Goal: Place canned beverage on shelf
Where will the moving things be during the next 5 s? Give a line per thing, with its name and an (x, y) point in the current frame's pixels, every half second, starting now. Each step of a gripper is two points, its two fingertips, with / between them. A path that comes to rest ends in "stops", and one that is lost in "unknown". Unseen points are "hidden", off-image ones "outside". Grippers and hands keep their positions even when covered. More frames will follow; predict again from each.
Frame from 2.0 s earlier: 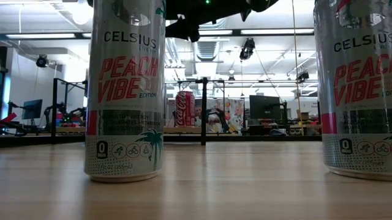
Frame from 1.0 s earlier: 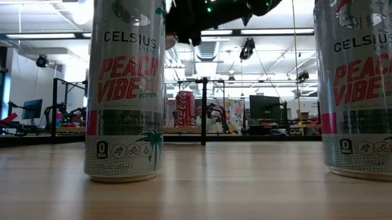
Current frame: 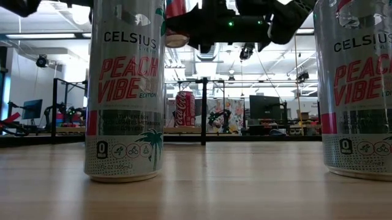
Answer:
orange Fanta can: (175, 21) (175, 20) (175, 22) (169, 28) hidden (85, 50) (81, 66) (79, 86) (77, 91) (75, 94) (74, 97)
robot's left gripper: (142, 10)/outside (157, 8)/outside (174, 5)/outside (171, 8)/outside (121, 23)/(137, 20) (83, 42)/(101, 40) (80, 58)/(99, 57) (78, 76)/(97, 76) (78, 83)/(97, 83) (73, 84)/(93, 84) (74, 86)/(94, 87)
robot's right gripper: (166, 22)/(169, 33) (165, 20)/(167, 29) (165, 25)/(167, 34) (163, 23)/(167, 36) (165, 41)/(172, 49) (170, 40)/(178, 48) (170, 39)/(178, 48) stops

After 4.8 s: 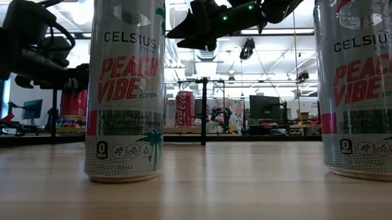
orange Fanta can: (74, 95) (74, 98) (74, 101) (75, 102) (76, 102) stops
robot's left gripper: (74, 85)/(94, 85) (72, 89)/(93, 88) (72, 91)/(93, 90) (72, 92)/(93, 93) (74, 92)/(96, 94) (76, 91)/(97, 93) (76, 92)/(100, 94) (77, 89)/(102, 92) (79, 73)/(104, 78) (86, 39)/(111, 43) (95, 6)/(117, 4)

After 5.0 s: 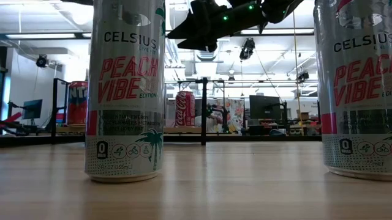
robot's left gripper: (95, 6)/(117, 4) outside (98, 4)/(99, 4) outside (66, 66)/(66, 66) (69, 73)/(69, 73) (72, 80)/(72, 80) (75, 80)/(75, 80) (76, 82)/(76, 82) (77, 84)/(77, 84) (79, 84)/(79, 84)

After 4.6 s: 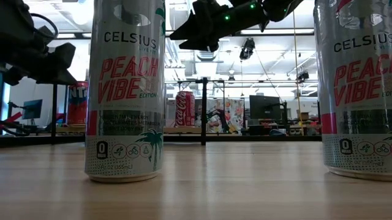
robot's left gripper: (77, 84)/(77, 84) (82, 87)/(82, 87) (86, 85)/(86, 85) (83, 85)/(83, 85) (86, 90)/(86, 90) (101, 66)/(101, 66) (93, 49)/(93, 49) (90, 76)/(90, 76) (87, 80)/(87, 80) (86, 87)/(86, 87) (89, 89)/(89, 89)
robot's right gripper: (171, 38)/(179, 47) (171, 39)/(179, 48) (171, 39)/(179, 48) (172, 40)/(179, 48) (172, 40)/(180, 49) (172, 41)/(180, 50) (180, 36)/(186, 45) (194, 22)/(199, 36) (194, 25)/(199, 37) (195, 27)/(200, 37) (196, 28)/(199, 37)

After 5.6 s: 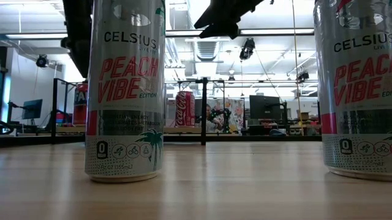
robot's left gripper: (84, 80)/(84, 80) (81, 86)/(81, 86) (79, 85)/(79, 85) (83, 85)/(83, 85) (85, 90)/(85, 90) (89, 82)/(89, 82) (86, 88)/(86, 88) (90, 91)/(90, 91) (104, 63)/(104, 63) (88, 81)/(88, 81) (77, 99)/(77, 99)
robot's right gripper: (196, 28)/(199, 37) (196, 28)/(199, 37) (196, 28)/(199, 37) (195, 30)/(199, 38) (195, 30)/(199, 38) (195, 30)/(199, 38) (196, 33)/(200, 41) (196, 34)/(200, 41) (196, 34)/(200, 41) (196, 36)/(199, 43) (198, 39)/(201, 46)

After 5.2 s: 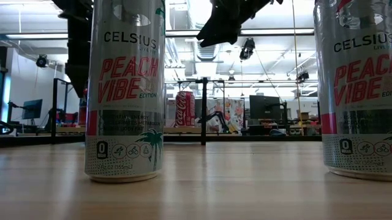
robot's left gripper: (79, 100)/(79, 100) (85, 96)/(85, 96) (105, 61)/(105, 61) (126, 17)/(126, 17) outside outside outside (118, 19)/(118, 19) (116, 55)/(116, 55) (128, 79)/(128, 79) (130, 90)/(130, 90)
robot's right gripper: (198, 39)/(201, 46) (198, 39)/(201, 46) (197, 36)/(200, 44) (195, 20)/(196, 31) outside/(206, 9) outside outside outside outside outside outside

